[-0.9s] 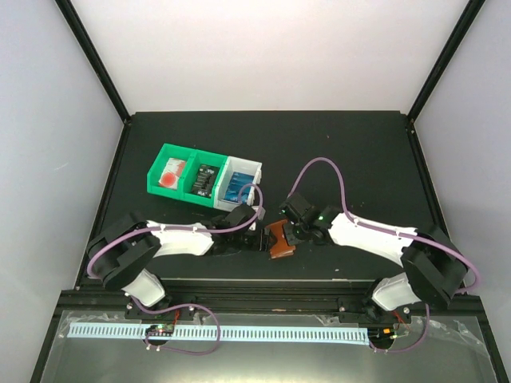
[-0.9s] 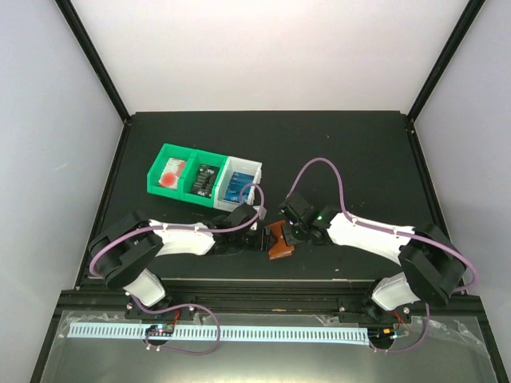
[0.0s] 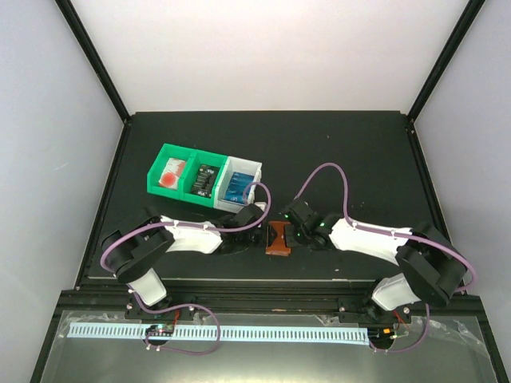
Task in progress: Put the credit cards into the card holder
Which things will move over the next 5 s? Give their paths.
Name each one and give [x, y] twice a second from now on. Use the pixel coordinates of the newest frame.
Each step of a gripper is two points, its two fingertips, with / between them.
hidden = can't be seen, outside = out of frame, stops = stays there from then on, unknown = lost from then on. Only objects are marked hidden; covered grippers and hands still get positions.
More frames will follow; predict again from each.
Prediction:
robot's right gripper: [290, 235]/[290, 235] [288, 233]/[288, 233] [283, 237]/[283, 237] [283, 236]/[283, 236] [280, 237]/[286, 236] [282, 235]/[283, 235] [280, 236]/[280, 236] [279, 237]/[279, 237] [277, 235]/[280, 234] [284, 231]/[288, 231] [284, 236]/[287, 236]

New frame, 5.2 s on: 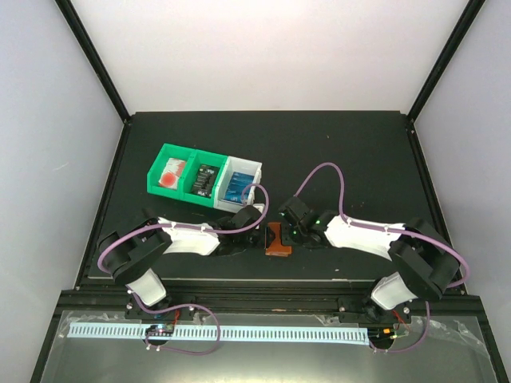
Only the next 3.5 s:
robot's left gripper: [265, 238]/[274, 238] [265, 238]/[274, 238] [265, 238]/[274, 238] [265, 238]/[274, 238] [265, 238]/[274, 238] [264, 237]/[274, 238] [238, 228]/[262, 228] [191, 208]/[219, 209]
robot's right gripper: [284, 236]/[287, 236] [282, 235]/[286, 235] [281, 234]/[284, 234] [281, 235]/[283, 235] [280, 236]/[281, 236] [281, 237]/[282, 236] [288, 217]/[299, 217] [334, 206]/[365, 208]

